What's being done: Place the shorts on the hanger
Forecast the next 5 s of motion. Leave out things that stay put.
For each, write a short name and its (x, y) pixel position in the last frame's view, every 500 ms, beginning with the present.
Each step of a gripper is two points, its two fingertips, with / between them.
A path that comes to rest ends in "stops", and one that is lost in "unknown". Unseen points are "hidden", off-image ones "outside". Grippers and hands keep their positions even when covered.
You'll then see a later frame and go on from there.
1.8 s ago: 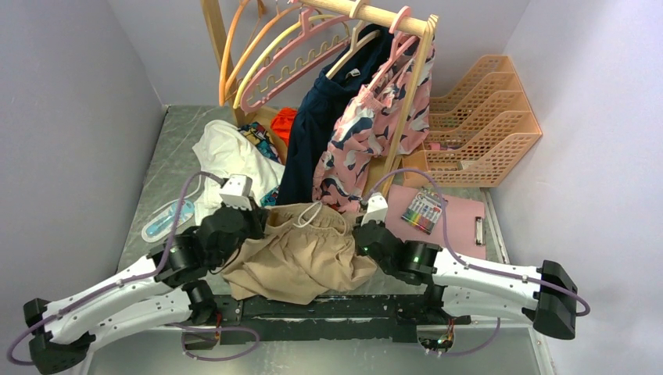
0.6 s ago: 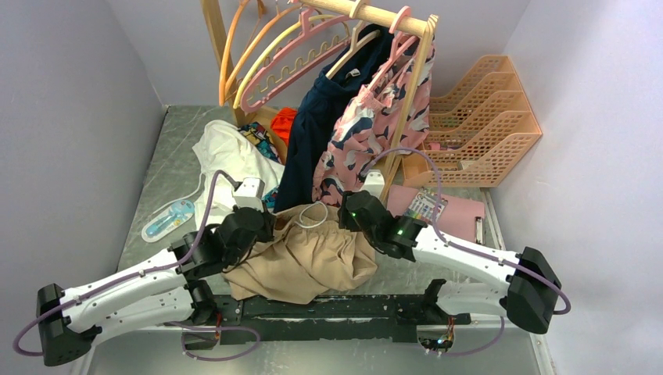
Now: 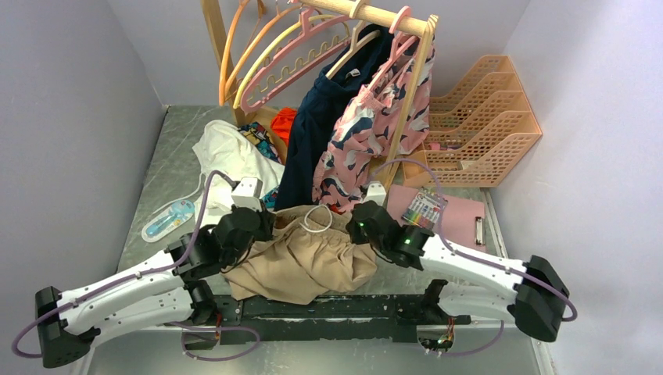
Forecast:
beige drawstring shorts: (300, 253) (290, 210) (288, 211) (285, 174) (257, 172) (273, 197) (280, 219) (288, 239) (292, 253) (293, 260) (294, 266)
robot's left gripper: (273, 214)/(274, 214) (236, 146)/(236, 146) (231, 152)/(232, 153) (122, 109)/(122, 110) (117, 100)/(117, 101) (174, 137)/(175, 137) (174, 154)/(174, 155) (259, 161)/(260, 161) (248, 134)/(249, 134) (262, 193)/(263, 193) (255, 205)/(278, 204)
robot's right gripper: (348, 225)/(349, 225) (343, 148)/(343, 148) (337, 153)/(337, 153) (420, 87)/(420, 86) (372, 87)/(372, 87) (367, 143)/(367, 142) (383, 160)/(383, 160) (351, 187)/(352, 187) (362, 162)/(363, 162) (356, 214)/(357, 214) (345, 219)/(362, 215)

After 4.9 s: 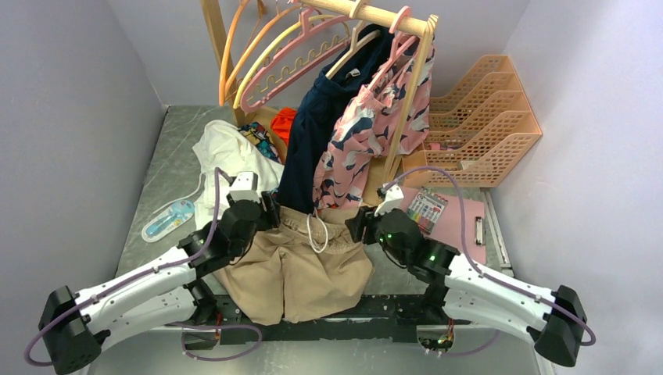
robot's left gripper: (257, 205)/(277, 204) (221, 173)/(255, 172) (211, 87)/(249, 88) (222, 106)/(251, 107) (237, 114)/(259, 114) (249, 114)/(266, 117) (255, 112)/(266, 117) (257, 113)/(269, 119) (258, 102)/(275, 114) (267, 91)/(284, 101) (266, 91)/(279, 97)
robot's right gripper: (347, 220)/(362, 217) (342, 208)/(362, 195) (334, 216)/(352, 202) stops

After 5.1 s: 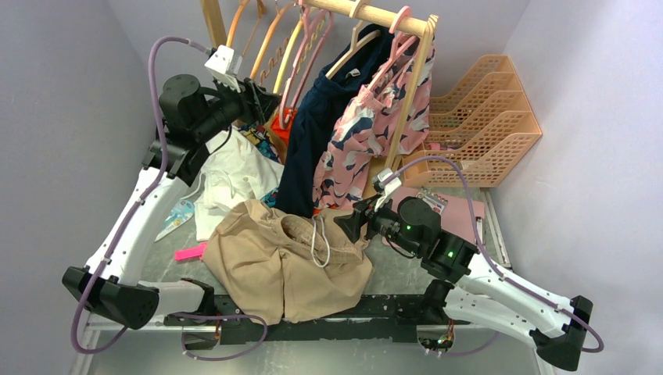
pink plastic hanger: (305, 59) (304, 59) (302, 58) (301, 58) (301, 58) (301, 58) (301, 58) (301, 58) (304, 57) (306, 47) (310, 42)
yellow arched hanger: (293, 56) (287, 51) (277, 45) (256, 38) (260, 39) (253, 37) (247, 36) (247, 38) (249, 38) (255, 37) (259, 38)
orange arched hanger: (270, 48) (269, 45) (265, 43) (252, 37) (252, 37) (247, 35) (241, 34) (241, 36) (242, 36) (249, 35) (252, 36)
orange arched hanger: (239, 43) (239, 43) (239, 43) (239, 39) (235, 36) (234, 32) (231, 31) (229, 32) (231, 34) (235, 34) (237, 35)
robot's left gripper: (267, 91)/(282, 98) (275, 94)/(282, 97) (265, 86)/(267, 87) (248, 79)/(251, 79) (223, 73)/(251, 78) (236, 70)/(261, 85) (260, 85)/(280, 97) (270, 107)/(279, 113) (274, 108)/(275, 109) (275, 93)/(276, 93) (281, 87)/(283, 87)

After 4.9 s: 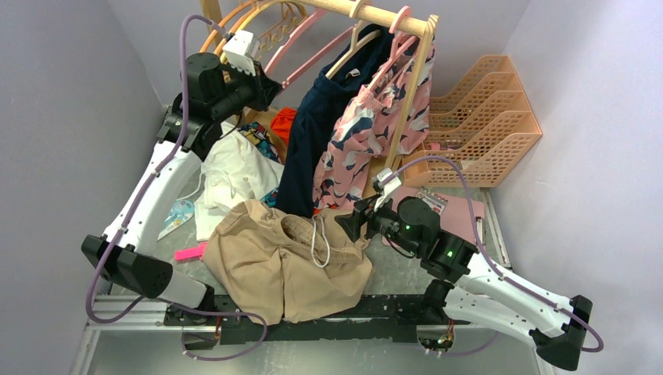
pink plastic hanger: (311, 39) (303, 59) (283, 81) (248, 105) (185, 88) (301, 112) (339, 172) (355, 203) (358, 216) (365, 226) (361, 229)
robot's left gripper: (281, 86)/(282, 87) (277, 101)/(278, 101) (253, 135)/(254, 135) (211, 170)/(213, 171) (137, 190)/(139, 191) (219, 190)/(220, 192) (263, 216)/(263, 218) (269, 229)/(269, 231) (274, 234)/(274, 236) (277, 228)/(277, 238) (277, 197)/(276, 232)
robot's right gripper: (336, 216)/(354, 203) (336, 216)/(354, 203) (334, 217)/(352, 204) (330, 213)/(348, 200) (319, 196)/(337, 180) (336, 230)/(342, 200) (433, 241)/(436, 189) (365, 215)/(376, 179) (351, 220)/(355, 195) (350, 217)/(350, 216) (362, 215)/(363, 214)

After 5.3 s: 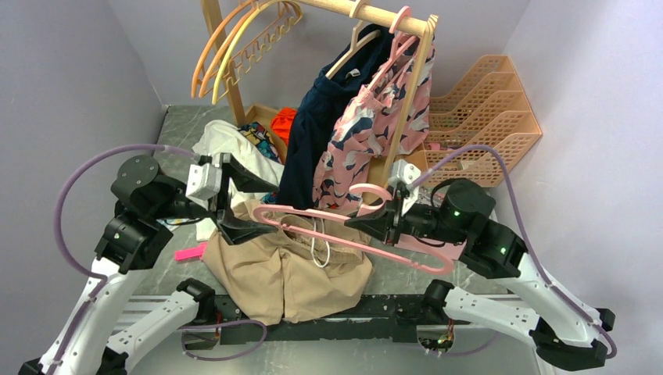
pink plastic hanger: (357, 231) (351, 232) (339, 235) (339, 236) (344, 234) (346, 231) (346, 230) (345, 231) (343, 233) (343, 236) (355, 236)
robot's left gripper: (279, 189)/(278, 226) (302, 200)/(296, 235) (313, 215)/(310, 229) (316, 209)/(314, 230) (314, 224)/(314, 227) (314, 224)/(314, 226) (314, 227)/(314, 229) (314, 229)/(314, 231) (311, 230)/(311, 232) (312, 234)/(312, 235) (312, 212)/(309, 249)
robot's right gripper: (345, 219)/(346, 217) (337, 222)/(337, 221) (327, 221)/(328, 220) (328, 226)/(328, 225) (333, 222)/(333, 221) (339, 236)/(343, 215) (347, 233)/(351, 218) (342, 227)/(346, 214) (346, 234)/(351, 215) (334, 228)/(336, 219) (339, 221)/(340, 220)

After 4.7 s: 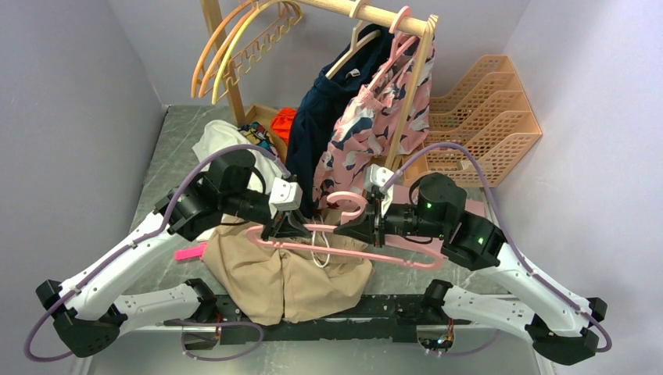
pink plastic hanger: (344, 237) (365, 235) (385, 238) (387, 236) (385, 239) (389, 235) (385, 240) (383, 241) (376, 249) (363, 248) (341, 242)
robot's left gripper: (312, 233)/(312, 235) (293, 208)/(299, 243) (271, 219)/(292, 232) (269, 228)/(288, 232) (274, 229)/(276, 229) (255, 201)/(256, 201) (252, 201)/(252, 201) (247, 201)/(248, 201) (244, 204)/(244, 204) stops
robot's right gripper: (334, 227)/(334, 226) (358, 217)/(358, 216) (375, 221)/(375, 220) (378, 219)/(379, 218) (374, 222)/(374, 221) (381, 216)/(382, 215) (367, 224)/(368, 223) (363, 224)/(364, 223) (351, 238)/(351, 237) (341, 232)/(341, 231) (330, 228)/(330, 228)

